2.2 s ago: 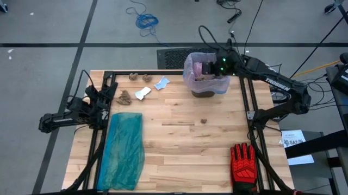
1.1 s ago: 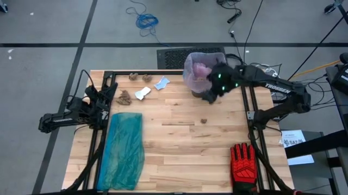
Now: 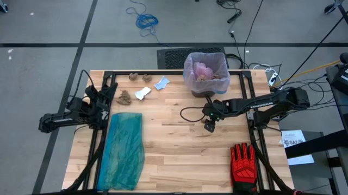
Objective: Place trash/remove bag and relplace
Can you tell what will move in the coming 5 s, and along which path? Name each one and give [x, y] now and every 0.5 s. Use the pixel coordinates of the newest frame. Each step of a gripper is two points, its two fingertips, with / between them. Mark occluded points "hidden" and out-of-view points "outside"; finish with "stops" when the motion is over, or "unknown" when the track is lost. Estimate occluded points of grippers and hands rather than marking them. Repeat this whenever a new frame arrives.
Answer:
tiny brown paper scrap: [204, 121] hidden [184, 112] hidden hidden hidden hidden hidden hidden hidden hidden
robot's left gripper: [119, 85]/[119, 85] [120, 85]/[120, 85] [120, 85]/[120, 85] [118, 81]/[118, 81] [140, 85]/[140, 85] [145, 86]/[145, 86] [150, 90]/[151, 91] [155, 91]/[155, 94] [159, 88]/[159, 91] [159, 90]/[159, 90] [161, 82]/[161, 82]
robot's right gripper: [204, 122]/[206, 115] [203, 123]/[204, 119] [184, 110]/[184, 110] [199, 69]/[199, 69] [203, 68]/[207, 66] [198, 66]/[205, 63] [196, 48]/[203, 44] [197, 45]/[204, 41] stops

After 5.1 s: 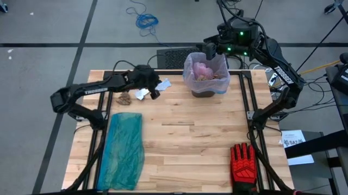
pale blue paper scrap: [163, 85] [163, 85] [163, 85] [164, 83] [164, 82] [164, 84] [165, 84] [165, 84] [166, 84] [166, 82] [168, 79]
robot's left gripper: [161, 81]/[161, 81] [158, 87]/[158, 90] [158, 87]/[157, 91] [156, 85]/[156, 89] [157, 88]/[157, 88] [161, 79]/[161, 79] [158, 75]/[159, 75] [160, 83]/[161, 88] [160, 87]/[161, 92] [162, 85]/[162, 87] [164, 87]/[164, 87]

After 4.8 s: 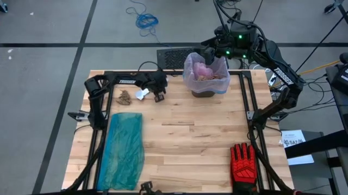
pale blue paper scrap: [164, 81] [173, 77] [185, 64] [191, 57] [194, 57] [198, 55] hidden [202, 77] stops
robot's left gripper: [160, 90]/[161, 90] [169, 78]/[169, 78] [179, 64]/[179, 64] [184, 62]/[184, 62] [184, 61]/[184, 61] [182, 61]/[182, 63] [155, 73]/[157, 74] [144, 78]/[146, 81] [144, 80]/[146, 82] [153, 76]/[153, 76] [149, 73]/[150, 74]
robot's right gripper: [194, 49]/[201, 44] [194, 49]/[200, 43] [197, 54]/[203, 49] [199, 54]/[202, 50] [196, 55]/[196, 55] [206, 58]/[206, 58] [206, 67]/[207, 66] [202, 68]/[209, 64] [202, 69]/[209, 65] [200, 63]/[206, 60] [200, 61]/[205, 58]

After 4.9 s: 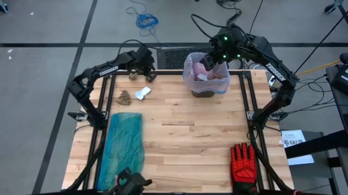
bin with lilac liner: [206, 74] [206, 74] [206, 74] [206, 74] [206, 74] [190, 75] [184, 76] stops
crumpled pink plastic: [202, 71] [202, 71] [202, 71] [202, 71] [202, 71] [187, 72] [182, 72] stops
pale blue paper scrap: [202, 77] [202, 77] [202, 77] [202, 77] [202, 77] [186, 78] [179, 79] [176, 79] stops
brown paper ball: [148, 79] hidden hidden [158, 62] [160, 49] [161, 50] hidden [175, 74] stops
robot's left gripper: [149, 71]/[149, 71] [148, 77]/[151, 81] [150, 79]/[151, 81] [156, 72]/[156, 72] [162, 53]/[162, 53] [165, 55]/[165, 55] [170, 60]/[170, 61] [173, 63]/[176, 66] [137, 62]/[141, 67] [128, 73]/[132, 77] [131, 80]/[134, 83]
robot's right gripper: [200, 61]/[205, 58] [199, 63]/[205, 60] [199, 63]/[205, 60] [202, 63]/[208, 61] [230, 59]/[234, 58] [210, 76]/[210, 76] [202, 78]/[202, 78] [199, 65]/[199, 65] [200, 56]/[200, 56] [199, 58]/[199, 58] [198, 59]/[198, 59]

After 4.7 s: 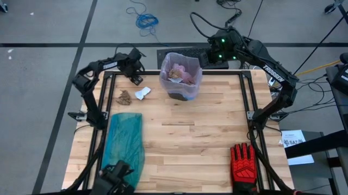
brown paper ball: hidden hidden hidden [163, 58] [180, 71] [191, 78] stops
robot's left gripper: [130, 76]/[134, 80] [137, 78]/[137, 79] [142, 61]/[142, 61] [163, 61]/[163, 61] [176, 72]/[176, 73] [164, 68]/[167, 72] [139, 73]/[139, 73] [134, 90]/[134, 90] [135, 90]/[138, 92] [134, 93]/[138, 95] [138, 94]/[138, 94]
robot's right gripper: [199, 58]/[199, 58] [198, 60]/[198, 60] [198, 59]/[198, 59] [195, 54]/[195, 54] [194, 54]/[194, 54] [193, 57]/[193, 57] [194, 59]/[194, 59] [194, 61]/[194, 61] [194, 62]/[194, 62] [192, 65]/[192, 65] [192, 65]/[192, 65]

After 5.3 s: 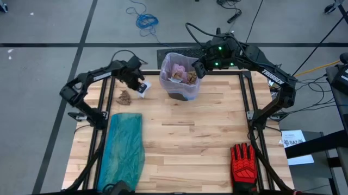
white paper scrap: [144, 89] [151, 54] [170, 67] [188, 80] stops
robot's left gripper: [139, 89]/[139, 89] [147, 59]/[147, 59] [173, 59]/[173, 59] [181, 65]/[182, 67] [149, 63]/[150, 64] [129, 78]/[129, 78] [125, 97]/[125, 97] [123, 93]/[127, 97] [122, 97]/[125, 103] [122, 103]/[124, 106] [129, 96]/[129, 96]
robot's right gripper: [192, 65]/[192, 65] [193, 60]/[193, 60] [192, 55]/[192, 55] [192, 56]/[193, 56] [192, 57]/[194, 56] [193, 61]/[196, 60] [193, 61]/[195, 59] [191, 65]/[193, 63] [188, 68]/[190, 67] stops

